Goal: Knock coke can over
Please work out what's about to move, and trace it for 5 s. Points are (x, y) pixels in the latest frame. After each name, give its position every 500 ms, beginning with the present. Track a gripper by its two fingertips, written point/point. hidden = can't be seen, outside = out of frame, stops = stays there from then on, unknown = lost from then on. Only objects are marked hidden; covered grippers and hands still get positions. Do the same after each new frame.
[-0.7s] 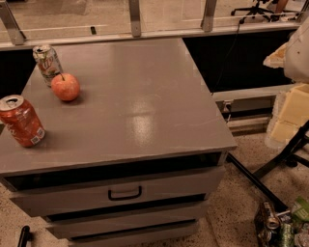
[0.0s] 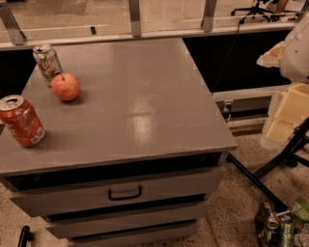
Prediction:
robot gripper: (268, 145)/(258, 62) (238, 140)/(222, 54) (203, 129)/(178, 47) (165, 116)/(129, 42) (131, 108)/(96, 44) (108, 106)/(77, 48) (103, 107)/(74, 47) (77, 123)/(50, 55) (66, 129)/(41, 57) (59, 128)/(38, 57) (45, 127)/(32, 57)

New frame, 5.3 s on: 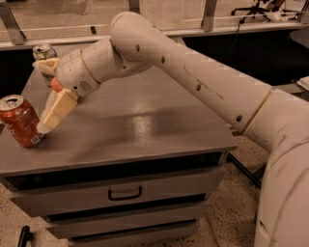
red coke can: (22, 121) (22, 121) (22, 121) (26, 118) (31, 116) (44, 108) (74, 90) (105, 72) (125, 63) (137, 48) (140, 42)
robot gripper: (42, 130)/(34, 65) (32, 137)/(26, 76) (20, 143)/(14, 83) (19, 136)/(15, 87) (18, 129)/(16, 90) (28, 118)/(27, 87) (61, 99)/(58, 72) (94, 81)/(90, 58) (115, 71)/(111, 50) (126, 58)/(122, 38) (128, 55)/(126, 35)

